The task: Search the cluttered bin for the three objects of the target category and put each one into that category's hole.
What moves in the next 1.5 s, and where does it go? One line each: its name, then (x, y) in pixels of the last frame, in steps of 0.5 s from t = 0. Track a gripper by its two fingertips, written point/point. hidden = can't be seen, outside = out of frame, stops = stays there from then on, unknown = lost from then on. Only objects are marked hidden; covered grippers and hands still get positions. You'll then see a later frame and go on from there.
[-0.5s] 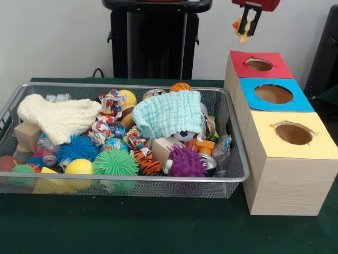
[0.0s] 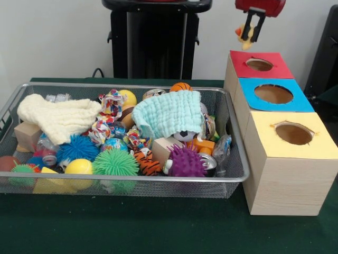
yellow rubber duck: (245, 36) (243, 52) (245, 56) (256, 57)
gripper: (246, 38)/(245, 38) (244, 54)/(242, 54) (245, 61)/(244, 61) (259, 65)/(257, 65)

